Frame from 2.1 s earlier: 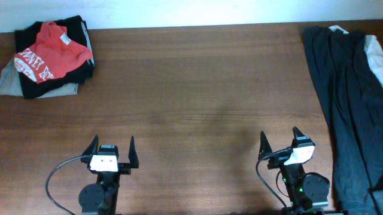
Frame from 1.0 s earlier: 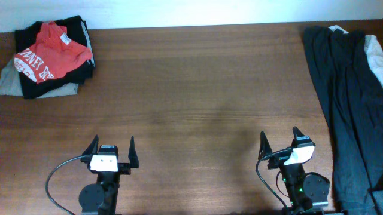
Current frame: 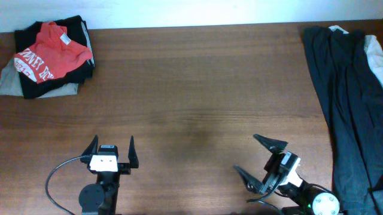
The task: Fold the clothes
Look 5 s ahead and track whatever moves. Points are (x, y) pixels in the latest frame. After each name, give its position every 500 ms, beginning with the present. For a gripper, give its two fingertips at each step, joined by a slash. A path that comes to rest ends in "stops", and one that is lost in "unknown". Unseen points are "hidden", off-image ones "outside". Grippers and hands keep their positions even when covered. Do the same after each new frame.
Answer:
dark green T-shirt: (353, 113) (353, 113) (353, 113) (353, 113) (350, 107) (292, 99) (210, 100) (208, 99) stops
robot's left gripper: (98, 136)/(131, 137) (98, 136)/(131, 137) (98, 136)/(131, 137) (98, 136)/(131, 137) (98, 136)/(131, 137) (98, 136)/(131, 137) (98, 136)/(131, 137) (98, 136)/(131, 137) (118, 131)/(149, 142) (132, 109)/(158, 122) (130, 125)/(157, 131)
robot's right gripper: (235, 165)/(253, 136) (297, 62)/(336, 60) (329, 70)/(356, 79) (335, 77)/(349, 83) (341, 70)/(341, 70) (235, 29)/(235, 29) (168, 68)/(193, 59) (268, 76)/(298, 82) (270, 76)/(301, 83) stops

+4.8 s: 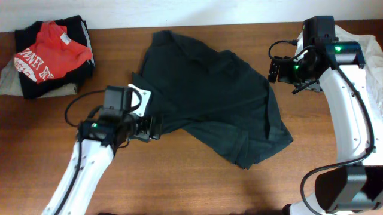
dark green T-shirt: (206, 99) (206, 99) (206, 99) (206, 99) (205, 99) (201, 99) (200, 99) (199, 99) (197, 99) stops
robot's left gripper: (133, 117)/(162, 123) (135, 132)/(157, 138) (141, 129)/(154, 134) (141, 131)/(153, 136) (143, 132)/(148, 133) (142, 122)/(142, 122) (129, 119)/(129, 119) (129, 119)/(129, 119) (121, 117)/(121, 117) stops
robot's right gripper: (271, 76)/(301, 83) (271, 76)/(301, 83) (271, 76)/(301, 83) (271, 76)/(301, 83) (271, 76)/(301, 83) (271, 76)/(301, 83) (271, 76)/(301, 83) (271, 76)/(301, 83) (266, 86)/(294, 93) (219, 125)/(245, 128) (205, 131)/(230, 131)

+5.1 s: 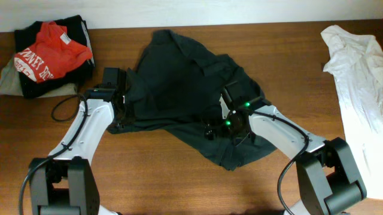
dark green T-shirt: (195, 100) (195, 100) (195, 100) (195, 100) (195, 100) (181, 120) (167, 138) (210, 54) (215, 70) (218, 88) (219, 99)
robot's left gripper: (120, 119)/(120, 119) (120, 119)/(120, 119) (120, 119)/(120, 119) (120, 119)/(120, 119) (120, 120)/(120, 120) (92, 99)/(92, 99) (53, 91)/(53, 91) outside (105, 61)/(105, 61) (98, 89)/(98, 89) (127, 130)/(127, 130)
robot's right gripper: (206, 135)/(230, 135) (211, 137)/(236, 137) (216, 135)/(233, 135) (224, 133)/(235, 134) (231, 136)/(231, 136) (258, 110)/(258, 110) (339, 93)/(339, 93) outside (322, 61)/(323, 61) (354, 94)/(354, 94) (355, 125)/(355, 125)

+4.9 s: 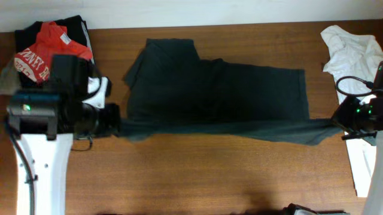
dark green T-shirt: (218, 97) (220, 106) (219, 116) (218, 113) stops
robot's left gripper: (114, 124)/(114, 124) (147, 156)/(147, 156) (127, 169)/(127, 169) (129, 143)/(129, 143) (143, 113)/(143, 113) (138, 118)/(146, 117) (150, 123)/(155, 122) (139, 120)/(146, 118) (148, 122)/(151, 122) (143, 100)/(160, 98) (146, 120)/(146, 120)
robot's right gripper: (345, 123)/(345, 123) (356, 130)/(356, 131) (330, 162)/(330, 162) (324, 150)/(324, 150) (314, 145)/(314, 146) (305, 135)/(325, 159) (299, 134)/(321, 156) (298, 135)/(321, 156) (298, 135)/(321, 156) (305, 140)/(313, 147) (295, 146)/(301, 152)

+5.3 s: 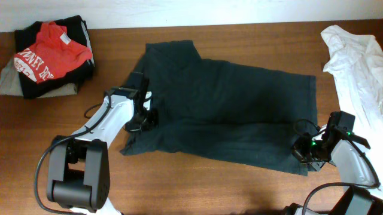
robot's left gripper: (151, 128)/(151, 128) (137, 131)/(137, 131) (98, 137)/(98, 137) (126, 89)/(126, 89) (132, 96)/(132, 96) (120, 97)/(120, 97) (111, 71)/(127, 69) (134, 36)/(158, 38) (139, 49)/(161, 50) (154, 50)/(156, 50) (155, 50)/(155, 50)
robot's right gripper: (293, 153)/(294, 153) (290, 153)/(290, 153) (307, 146)/(307, 147) (274, 125)/(274, 125) (271, 125)/(271, 125) (271, 125)/(271, 125) (263, 120)/(284, 130) (267, 98)/(294, 107) (267, 101)/(294, 109) (285, 72)/(314, 82) (295, 68)/(317, 72)

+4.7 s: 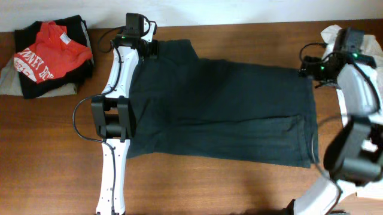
dark green T-shirt: (214, 107) (214, 107) (214, 107) (216, 111) (216, 120) (216, 128) (216, 131) (216, 132) (216, 132) (215, 132) (230, 131)
robot's left gripper: (155, 50)/(155, 50) (155, 49)/(155, 49) (155, 49)/(155, 49) (137, 63)/(137, 63) (138, 80)/(138, 80) (128, 108)/(128, 108) (130, 127)/(130, 127) (124, 127)/(133, 127) (115, 103)/(144, 104) stops
robot's right gripper: (301, 71)/(327, 79) (296, 67)/(315, 69) (303, 71)/(303, 71) (315, 72)/(315, 72) (314, 90)/(314, 90) (317, 97)/(318, 97) (321, 119)/(321, 120) (304, 120)/(329, 136) (312, 117)/(333, 134) (300, 132)/(308, 141) (325, 130)/(325, 131)

